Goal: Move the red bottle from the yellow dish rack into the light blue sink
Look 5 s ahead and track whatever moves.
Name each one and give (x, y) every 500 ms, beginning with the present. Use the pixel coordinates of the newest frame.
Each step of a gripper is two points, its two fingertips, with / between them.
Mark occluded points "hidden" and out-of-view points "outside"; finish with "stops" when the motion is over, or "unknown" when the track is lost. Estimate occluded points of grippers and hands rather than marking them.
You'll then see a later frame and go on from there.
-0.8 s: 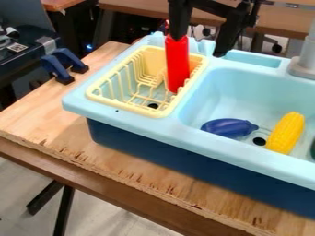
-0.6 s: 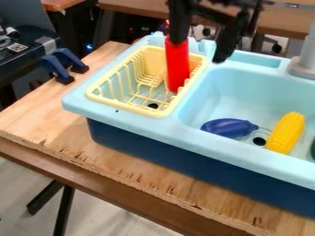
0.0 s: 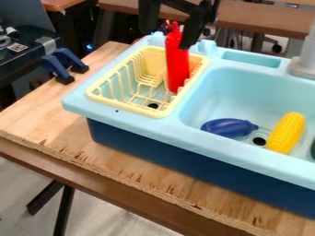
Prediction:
red squeeze bottle: (178, 61) (178, 61) (178, 61) (178, 61) (178, 61) (178, 61) (177, 60) (182, 53) (207, 39) (224, 63) (227, 80)
black robot gripper: (147, 33)/(183, 48) (133, 18)/(170, 29) (139, 25)/(174, 31) (146, 35)/(180, 37) (152, 36)/(185, 36) (157, 30)/(184, 30) (165, 30)/(180, 30) (177, 23)/(183, 23) (202, 9)/(209, 9) (216, 32)/(223, 31) (218, 51)/(228, 51)

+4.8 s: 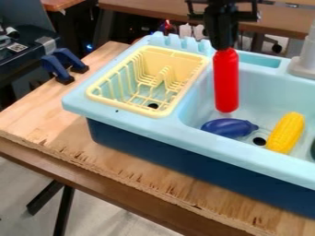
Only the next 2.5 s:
red squeeze bottle: (226, 79) (227, 83) (227, 87) (226, 87) (224, 87) (223, 87)
black robot gripper: (219, 49)/(226, 48) (217, 54)/(230, 55) (216, 60)/(235, 63) (198, 58)/(224, 63) (181, 55)/(213, 64) (167, 53)/(204, 64)

